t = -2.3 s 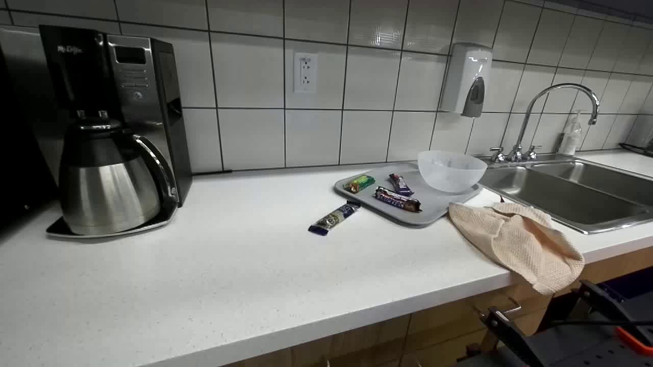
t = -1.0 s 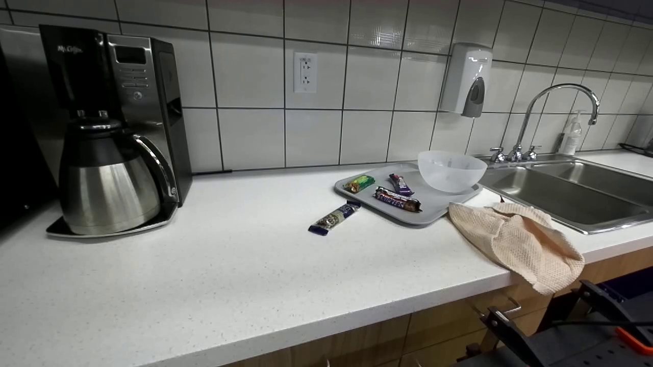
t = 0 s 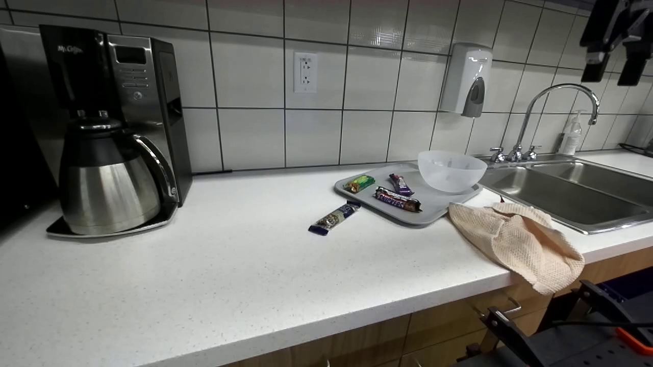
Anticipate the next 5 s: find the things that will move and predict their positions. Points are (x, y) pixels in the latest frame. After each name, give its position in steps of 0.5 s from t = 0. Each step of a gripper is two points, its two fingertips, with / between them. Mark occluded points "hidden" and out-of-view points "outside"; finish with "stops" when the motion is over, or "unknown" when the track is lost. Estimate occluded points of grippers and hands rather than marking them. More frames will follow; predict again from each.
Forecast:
gripper: (623, 85)/(593, 83) (583, 111)/(557, 112) (565, 127)/(540, 131) (564, 127)/(540, 130) (554, 138)/(531, 142) (516, 157)/(498, 163) (481, 165)/(468, 171) (455, 173)/(443, 180) (436, 179)/(424, 188) (421, 186)/(408, 196) (413, 190)/(397, 201)

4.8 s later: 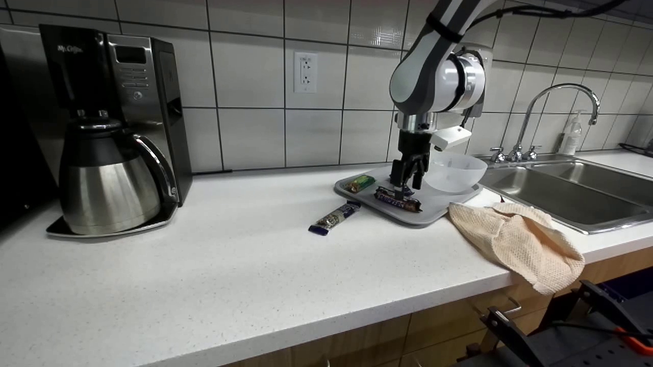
brown Snickers bar: (398, 199) (398, 199) (398, 199) (399, 200) (399, 196) (391, 188) (374, 183) (352, 182) (327, 183) (310, 187) (300, 194)
gripper: (415, 189)/(401, 200) (409, 192)/(392, 203) (405, 199)/(393, 206) (402, 203)/(397, 206) (402, 200)/(398, 203) (395, 190)/(391, 192) (377, 186)/(373, 188) (356, 184)/(351, 187) (330, 184)/(326, 187) (307, 189)/(302, 192) (300, 199)/(295, 202)

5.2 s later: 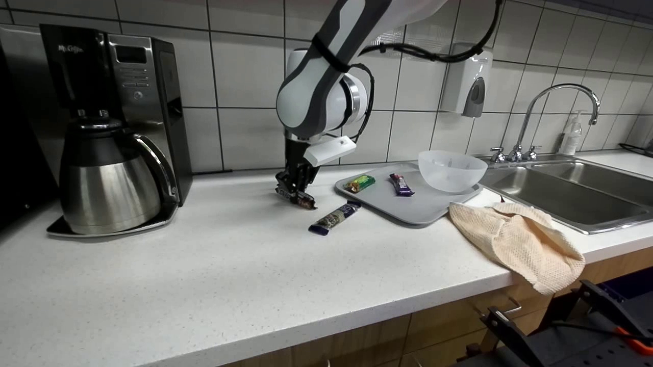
gripper: (299, 199)/(294, 202) (301, 191)/(287, 200) (309, 171)/(286, 182) (336, 164)/(314, 173) (362, 161)/(340, 170) (386, 161)/(364, 169) (407, 163)/(384, 170) (415, 166)/(391, 171) (418, 170)/(393, 175) (414, 175)/(389, 180) (411, 179)/(386, 184)

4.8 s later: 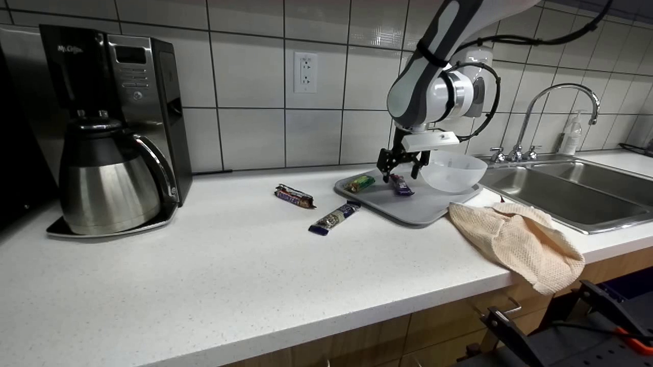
purple snack bar: (401, 185) (401, 185) (401, 185) (399, 183) (398, 180) (391, 174) (384, 169) (371, 170) (357, 170) (344, 169) (331, 168)
gripper: (412, 178)/(387, 182) (410, 180)/(385, 184) (403, 184)/(391, 186) (400, 183)/(395, 184) (398, 180)/(392, 180) (392, 173)/(386, 174) (383, 169)/(378, 169) (371, 168)/(366, 169) (356, 169)/(350, 170) (346, 169)/(340, 170) (330, 168)/(324, 168)

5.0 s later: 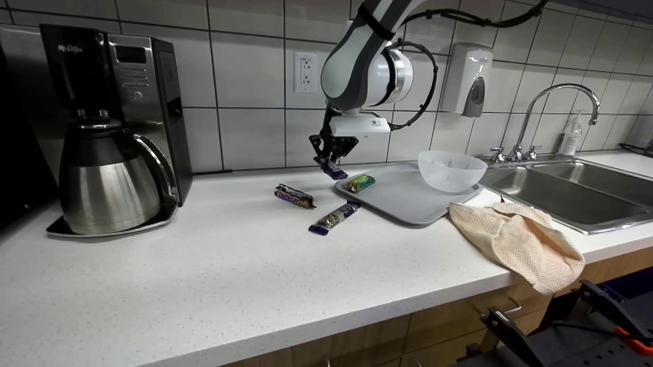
purple snack bar: (331, 168) (325, 174) (323, 180) (322, 187) stops
gripper: (330, 168)/(324, 168) (323, 174)/(318, 175) (322, 179)/(316, 180) (322, 190)/(317, 191) (328, 189)/(313, 191) (331, 176)/(305, 180) (332, 167)/(306, 170) (346, 161)/(319, 162) (358, 158)/(331, 158) (362, 158)/(335, 159) (364, 157)/(338, 158)

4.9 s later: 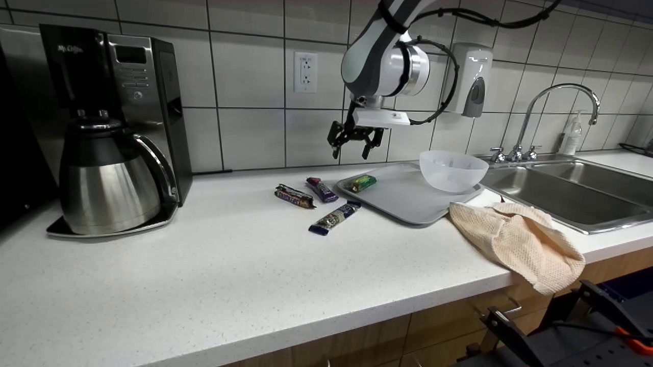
gripper: (363, 157)/(336, 158) (370, 153)/(343, 154) (367, 150)/(337, 150) (369, 160)/(340, 159) (373, 167)/(344, 166) (375, 170)/(346, 170) (374, 174)/(346, 174) (376, 175)/(347, 175) (377, 176)/(348, 176) (379, 179)/(350, 180) (375, 182)/(357, 183)

